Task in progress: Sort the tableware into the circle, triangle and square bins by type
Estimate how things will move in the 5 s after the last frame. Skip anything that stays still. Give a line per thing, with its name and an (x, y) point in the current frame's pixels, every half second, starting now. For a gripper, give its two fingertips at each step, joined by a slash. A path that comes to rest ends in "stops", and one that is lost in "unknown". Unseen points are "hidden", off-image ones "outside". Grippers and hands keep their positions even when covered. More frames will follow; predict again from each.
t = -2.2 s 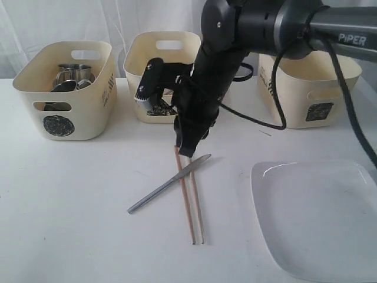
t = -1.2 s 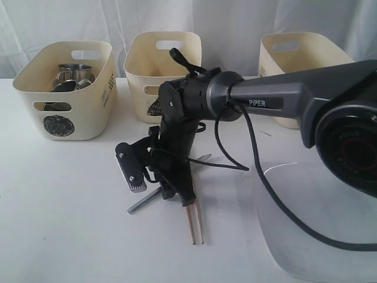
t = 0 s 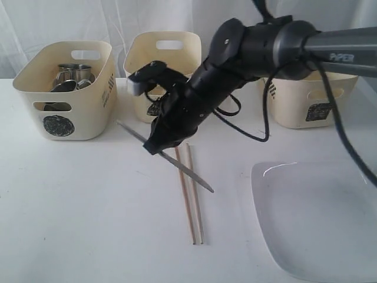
metal table knife: (166, 157) (186, 68) (199, 32) (178, 22) hidden hidden hidden hidden hidden hidden hidden
wooden chopstick: (195, 193) (195, 193) (195, 193) (195, 193) (195, 193) (195, 193) (195, 193) (195, 193) (196, 173) (199, 122) (202, 71)
wooden chopstick: (185, 195) (185, 195) (185, 195) (185, 195) (185, 195) (185, 195) (185, 195) (185, 195) (184, 195) (180, 195) (177, 196)
robot's right gripper: (151, 149)/(155, 145) (179, 52)/(183, 54) (198, 15)/(202, 18) (180, 5)/(183, 8) (165, 23)/(178, 27) (213, 129)/(228, 122) (182, 157)/(202, 148) (186, 163)/(206, 154) (182, 175)/(200, 165) (183, 156)/(186, 155) (194, 46)/(197, 48)

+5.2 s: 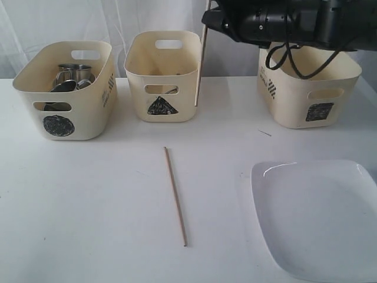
wooden chopstick: (203, 50) (190, 31) (173, 68) (167, 95) (177, 107) (187, 119) (191, 124) hidden hidden hidden hidden
wooden chopstick: (176, 196) (176, 196) (176, 196) (176, 198) (177, 201) (179, 205) (179, 206) (179, 206) (179, 206) (177, 212) (160, 222)
cream bin with triangle mark: (163, 77) (163, 77) (163, 77) (168, 82) (179, 94) (190, 106) (195, 111) (195, 111) (195, 111) (194, 111) (190, 112)
robot's right gripper: (204, 21)/(206, 23) (195, 3)/(197, 5) (171, 9)/(183, 18) (180, 73)/(194, 75) (196, 123)/(212, 117) (196, 107)/(212, 101) (228, 133)/(246, 125) (191, 216)/(211, 203) (167, 210)/(188, 198) (178, 215)/(183, 212) (166, 234)/(168, 232)

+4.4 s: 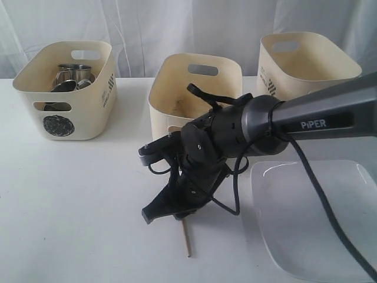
wooden chopstick: (181, 206) (161, 233) (158, 177) (166, 118) (192, 55) (192, 103) (189, 121) stops
white square plate: (322, 220) (322, 220) (322, 220) (322, 220) (322, 220) (322, 220) (322, 220) (322, 220) (322, 220) (323, 217) (325, 209)
robot's right gripper: (174, 217)/(187, 209) (168, 239)/(170, 237) (163, 211)/(165, 208) (189, 101)/(192, 100) (205, 61)/(207, 60) (181, 70)/(201, 69) (239, 120)/(259, 111) (274, 205)/(300, 182) (255, 236)/(280, 212) (263, 251)/(287, 226) (274, 244)/(281, 237)

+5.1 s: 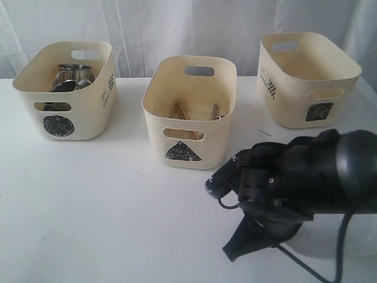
white square plate: (325, 208) (332, 183) (338, 159) (341, 102) (341, 50) (330, 21) (308, 26) (294, 50) (288, 62) (285, 68) (285, 64)
robot's right gripper: (271, 233)/(277, 228) (288, 194)/(290, 192) (303, 166)/(306, 164) (309, 117)/(312, 116) (314, 52)/(317, 50) outside (257, 9)/(259, 7) (255, 23)/(257, 22) (252, 30)/(255, 29) (246, 33)/(261, 26) (281, 16)/(299, 9)

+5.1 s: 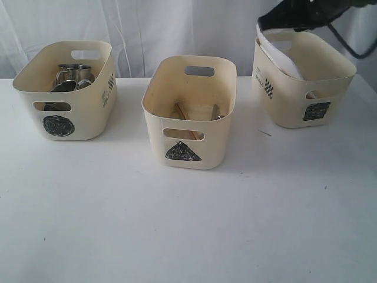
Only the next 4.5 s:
robot's right gripper: (295, 19)/(310, 13) (362, 105)/(363, 105) outside outside outside outside stops

